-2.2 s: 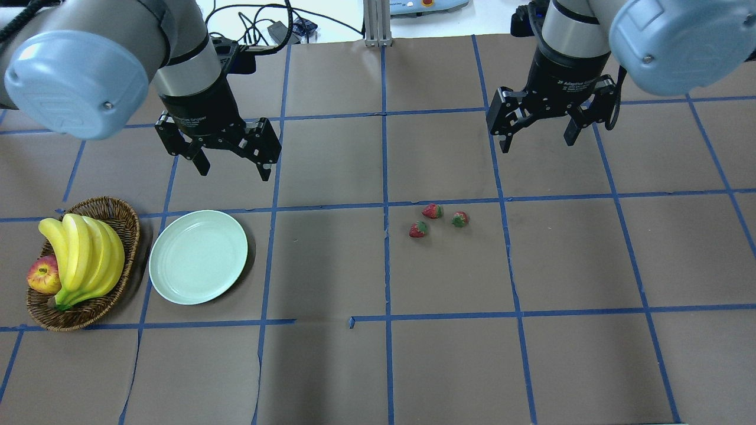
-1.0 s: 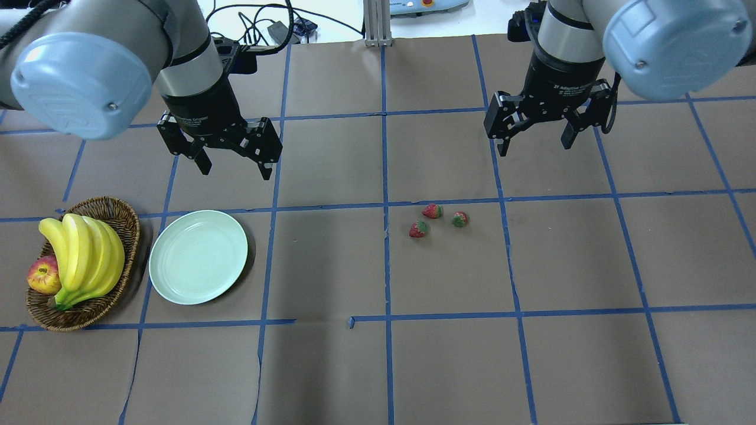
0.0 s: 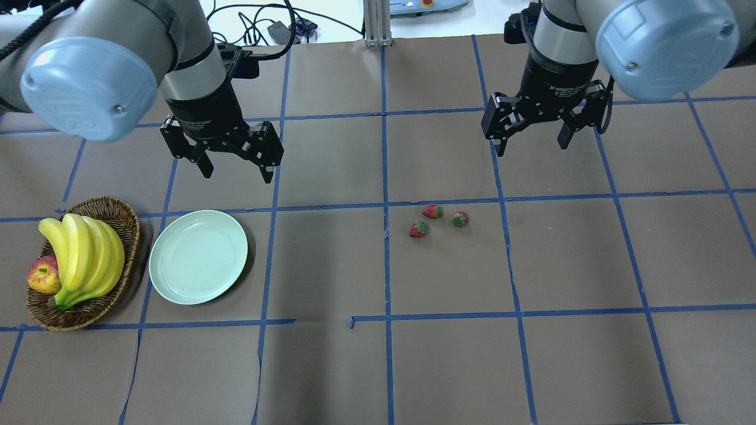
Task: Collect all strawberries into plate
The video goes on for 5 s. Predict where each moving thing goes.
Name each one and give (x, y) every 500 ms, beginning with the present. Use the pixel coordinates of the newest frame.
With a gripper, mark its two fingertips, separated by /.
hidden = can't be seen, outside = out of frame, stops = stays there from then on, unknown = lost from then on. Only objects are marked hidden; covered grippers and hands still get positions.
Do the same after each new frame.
strawberry: (459, 220) (459, 220) (459, 220) (459, 220) (459, 220) (459, 220) (461, 220) (468, 213) (467, 186) (430, 174) (383, 198)
robot's left gripper: (213, 175)/(268, 179) (213, 175)/(268, 179) (214, 176)/(268, 180) (215, 181)/(270, 184) (216, 183)/(270, 187) (216, 184)/(270, 188) (216, 183)/(270, 187) (215, 182)/(269, 186) (209, 177)/(264, 181) (163, 170)/(218, 169) (153, 176)/(205, 175)
robot's right gripper: (501, 152)/(559, 145) (495, 153)/(550, 147) (471, 170)/(520, 166) (455, 194)/(495, 199) (448, 208)/(482, 215) (448, 213)/(481, 220) (450, 217)/(479, 223) (458, 218)/(472, 221) (466, 187)/(481, 189) (422, 175)/(438, 176) (372, 200)/(387, 201)

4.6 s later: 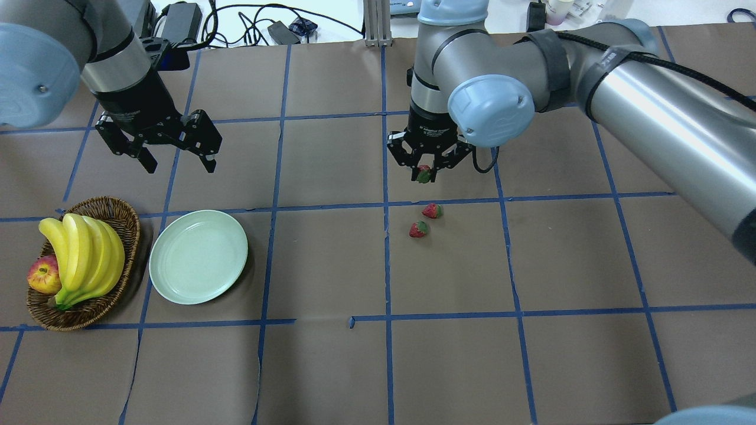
strawberry: (423, 175) (377, 201) (360, 223) (357, 235) stops
robot's left gripper: (157, 170)/(212, 169) (155, 178)/(206, 176) (161, 181)/(212, 179) (163, 183)/(213, 181) (163, 182)/(213, 180) (164, 181)/(215, 180) (174, 180)/(225, 180) stops
robot's right gripper: (415, 178)/(431, 179) (367, 204)/(383, 205) (350, 230)/(364, 230) (348, 240)/(364, 240) (333, 227)/(376, 226) (369, 186)/(414, 186) (423, 164)/(466, 172) (425, 184)/(465, 199) (419, 202)/(457, 219) (417, 203)/(454, 219) (423, 209)/(446, 219)

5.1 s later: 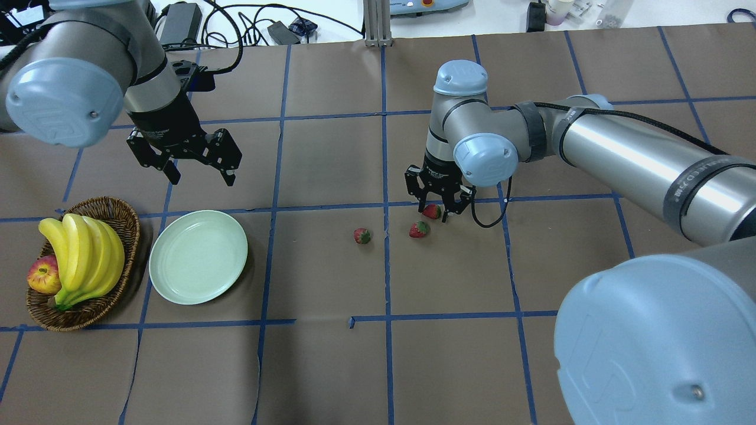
strawberry: (432, 211) (410, 190) (374, 189) (338, 221) (332, 238) (335, 244) stops
robot's right gripper: (426, 211)/(442, 217) (422, 186)/(437, 192) (365, 189)/(382, 194) (330, 224)/(347, 227) (328, 241)/(345, 243) (320, 242)/(356, 245) (330, 214)/(376, 216) (385, 210)/(428, 200) (417, 223)/(459, 215) (403, 221)/(446, 222) (402, 224)/(439, 228)

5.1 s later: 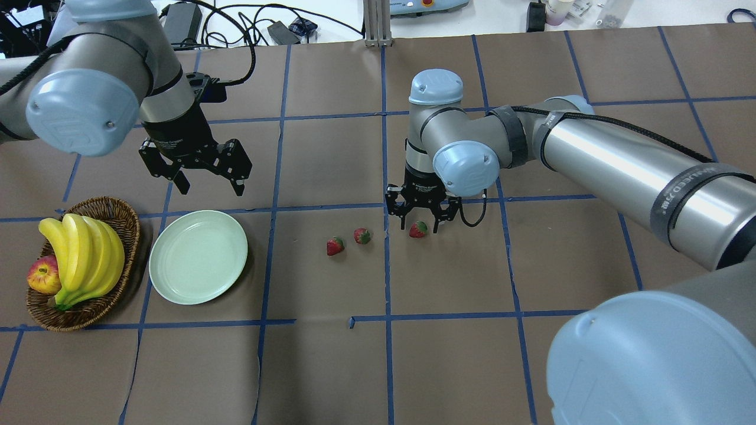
strawberry: (418, 230) (420, 230) (417, 210) (393, 202) (350, 209) (308, 216) (297, 234) (299, 241) stops
robot's left gripper: (189, 191)/(240, 192) (189, 192)/(240, 193) (187, 191)/(238, 193) (180, 191)/(231, 194) (147, 189)/(198, 190) (135, 191)/(186, 191) (137, 194)/(187, 195) (139, 198)/(189, 198) (140, 199)/(189, 200) (141, 197)/(190, 198) (147, 193)/(197, 192)
robot's right gripper: (404, 225)/(437, 229) (409, 233)/(433, 236) (412, 220)/(427, 222) (389, 183)/(405, 184) (339, 194)/(356, 195) (304, 221)/(320, 222) (292, 241)/(307, 241) (292, 248)/(311, 248) (280, 244)/(323, 243) (281, 217)/(329, 217) (375, 170)/(427, 166)

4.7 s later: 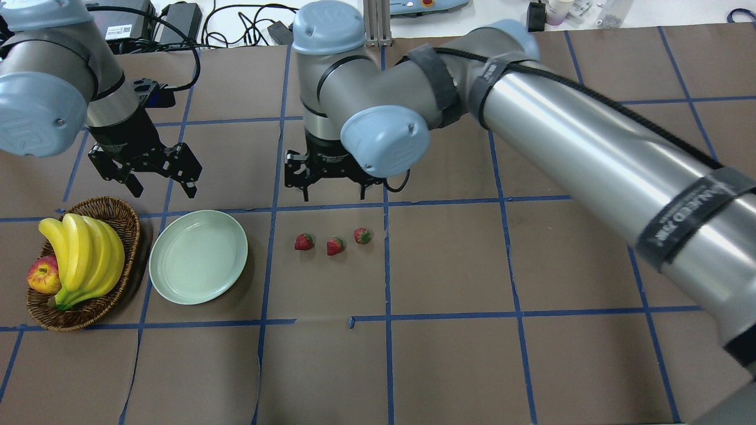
strawberry: (304, 242) (304, 242) (304, 242) (304, 242) (304, 242) (302, 242) (299, 241) (280, 233) (215, 229) (183, 244) (180, 259)
robot's left gripper: (142, 195)/(192, 195) (160, 191)/(209, 191) (216, 190)/(262, 189) (256, 209)/(297, 209) (277, 224)/(311, 229) (285, 233)/(316, 239) (294, 243)/(307, 246) (280, 234)/(293, 237) (208, 224)/(221, 229) (165, 242)/(177, 247) (160, 228)/(195, 242)
robot's right gripper: (308, 199)/(358, 198) (424, 155)/(478, 149) (505, 140)/(562, 133) (524, 137)/(581, 131) (524, 148)/(581, 141) stops

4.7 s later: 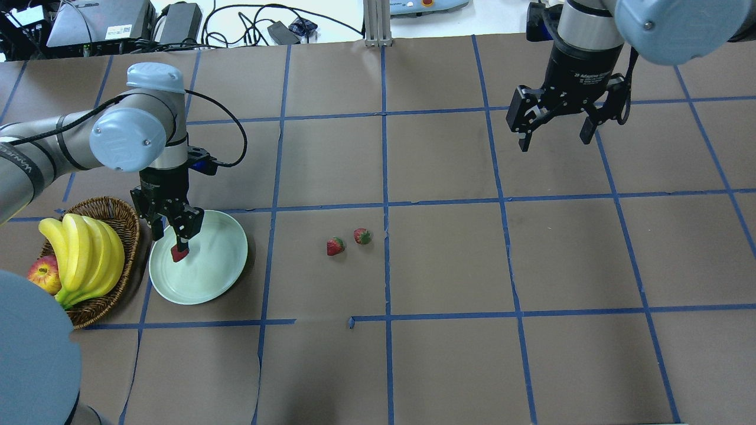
strawberry: (335, 246) (335, 246) (335, 246) (335, 246) (335, 246) (332, 247) (314, 236) (241, 221) (193, 244) (195, 261) (196, 267)
strawberry: (180, 251) (180, 265) (181, 278) (181, 284) stops
robot's left gripper: (163, 242)/(178, 249) (180, 219)/(218, 233) (251, 221)/(291, 227) (296, 234)/(331, 237) (315, 243)/(347, 246) (323, 250)/(340, 252) (310, 230)/(323, 232) (233, 221)/(245, 226) (182, 244)/(195, 250) (190, 222)/(226, 233) (267, 208)/(308, 208)

